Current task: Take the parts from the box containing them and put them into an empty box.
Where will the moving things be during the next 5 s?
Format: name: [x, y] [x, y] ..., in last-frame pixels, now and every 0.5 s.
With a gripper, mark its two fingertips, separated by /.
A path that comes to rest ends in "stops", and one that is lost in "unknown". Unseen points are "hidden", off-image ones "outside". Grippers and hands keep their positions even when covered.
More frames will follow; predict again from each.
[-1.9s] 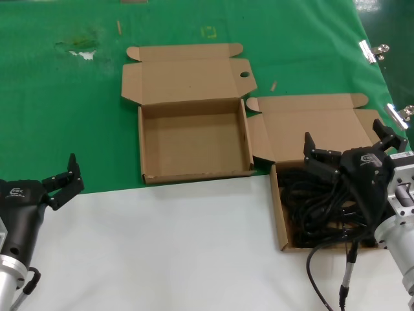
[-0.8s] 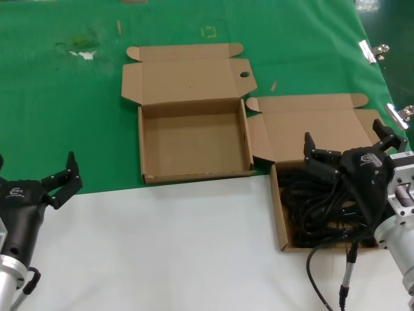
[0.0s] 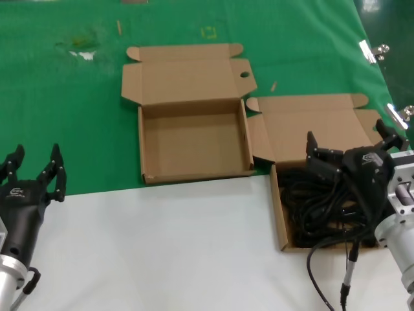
robot's left gripper: [21, 146]/[54, 146] [30, 144]/[45, 144] [36, 144]/[40, 144] stops
robot's right gripper: [310, 135]/[375, 123] [302, 132]/[367, 114] [293, 143]/[348, 103] [304, 166]/[341, 103] [324, 223]/[324, 147] [346, 240]/[325, 173] [367, 227]/[338, 170] [370, 209]/[341, 159] [356, 207]/[334, 168] [345, 207]/[332, 184] [338, 199]/[333, 191]

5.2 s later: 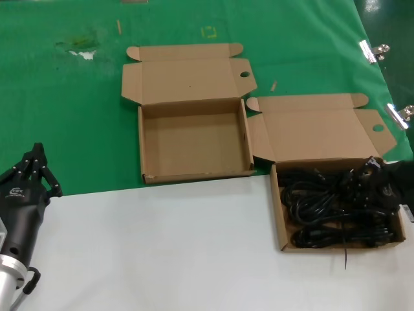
black coiled power cable: [332, 197] [337, 187] [316, 171] [279, 155] [236, 139] [207, 134] [202, 136] [200, 139] stops
robot's right gripper: [339, 198]/[335, 193] [346, 188]/[343, 183] [328, 172]/[326, 166] [284, 155]/[282, 149] [243, 143]/[240, 137] [211, 136]/[208, 131] [199, 131]/[196, 126] [203, 134]/[201, 129] [202, 143]/[196, 128] [204, 142]/[200, 102] [232, 128]/[244, 72]

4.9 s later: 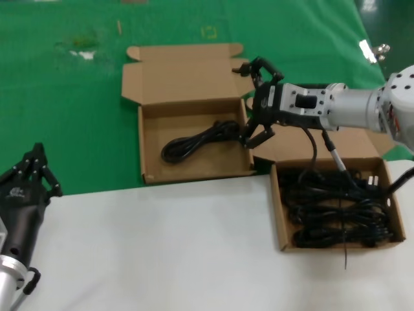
robot's left gripper: [36, 144]/[40, 144] [36, 144]/[40, 144] [33, 144]/[43, 144] [25, 145]/[50, 145] [9, 149]/[62, 149] outside/[70, 153] stops
robot's right gripper: [226, 131]/[234, 75] [246, 128]/[267, 68] [243, 128]/[268, 68] [239, 126]/[275, 72] [245, 124]/[293, 80] [263, 125]/[320, 92] [291, 130]/[354, 111] [309, 135]/[374, 123] stops

